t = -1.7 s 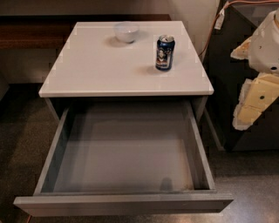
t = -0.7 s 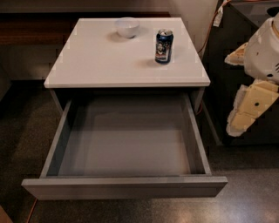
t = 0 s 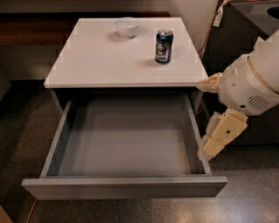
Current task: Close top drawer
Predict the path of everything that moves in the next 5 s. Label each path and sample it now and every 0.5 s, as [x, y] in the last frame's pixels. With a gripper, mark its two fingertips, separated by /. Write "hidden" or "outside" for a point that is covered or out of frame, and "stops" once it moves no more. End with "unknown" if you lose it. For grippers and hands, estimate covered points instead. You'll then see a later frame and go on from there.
grey drawer: [126, 147] [126, 147] [126, 147] [126, 147] [126, 147] [126, 147] [126, 147] [126, 147] [126, 147] [126, 144] [126, 141]
robot gripper: [197, 86]/[202, 158] [176, 101]/[184, 177] [158, 125]/[164, 183] [140, 152]/[144, 184] [123, 179]/[124, 185] [118, 191]/[119, 198] [117, 198]/[119, 205] [120, 198]/[121, 204] [125, 196]/[126, 201] [130, 189]/[132, 194] [136, 183]/[137, 187]

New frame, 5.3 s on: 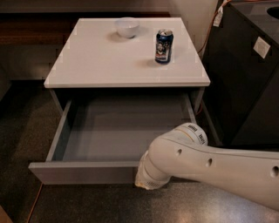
grey drawer: [126, 137] [126, 130] [126, 124] [126, 119] [126, 115] [126, 113] [126, 112] [126, 110] [126, 106] [126, 103] [126, 101]
robot gripper: [138, 176]/[139, 181] [141, 167]/[143, 172] [143, 158]/[145, 162] [144, 151]/[145, 155] [145, 147]/[146, 151] [145, 144]/[146, 147] [146, 140]/[147, 144] [147, 135]/[147, 139] [147, 130]/[148, 134] [147, 126]/[148, 130] [146, 122]/[147, 126]

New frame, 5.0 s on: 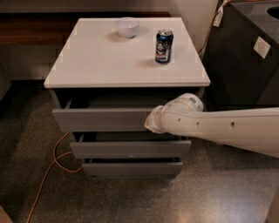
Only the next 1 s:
robot gripper: [146, 122]/[147, 126] [146, 116]/[147, 120] [146, 116]/[147, 120]

